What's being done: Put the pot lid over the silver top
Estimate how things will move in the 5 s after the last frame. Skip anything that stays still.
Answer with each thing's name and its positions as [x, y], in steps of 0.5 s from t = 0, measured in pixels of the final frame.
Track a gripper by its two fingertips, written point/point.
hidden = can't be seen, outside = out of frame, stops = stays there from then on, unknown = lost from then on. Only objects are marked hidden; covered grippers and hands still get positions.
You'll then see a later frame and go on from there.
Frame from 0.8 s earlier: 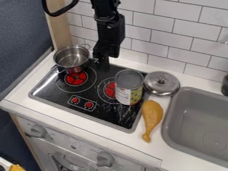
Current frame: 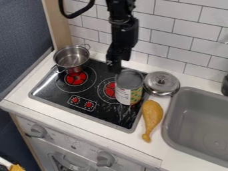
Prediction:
silver pot lid: [161, 84] [161, 84] [161, 84] [162, 84] [163, 84] [163, 83] [164, 81] [156, 71] [142, 57] [108, 51] [82, 51]
black robot gripper: [112, 73]/[119, 70] [142, 66]/[149, 63] [153, 76]/[159, 72] [157, 86]/[164, 80] [160, 86]/[166, 80] [161, 83]/[164, 80] [162, 81]/[165, 78] [154, 71]/[157, 69] [140, 57]/[142, 55] [107, 50]/[109, 48] [81, 50]/[84, 48]

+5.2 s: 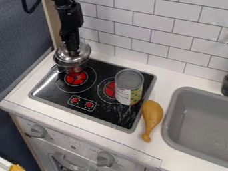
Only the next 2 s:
black robot gripper: [72, 51]/[74, 49] [71, 55]/[74, 52] [69, 56]/[74, 52] [69, 55]/[74, 50] [68, 52]/[74, 47]

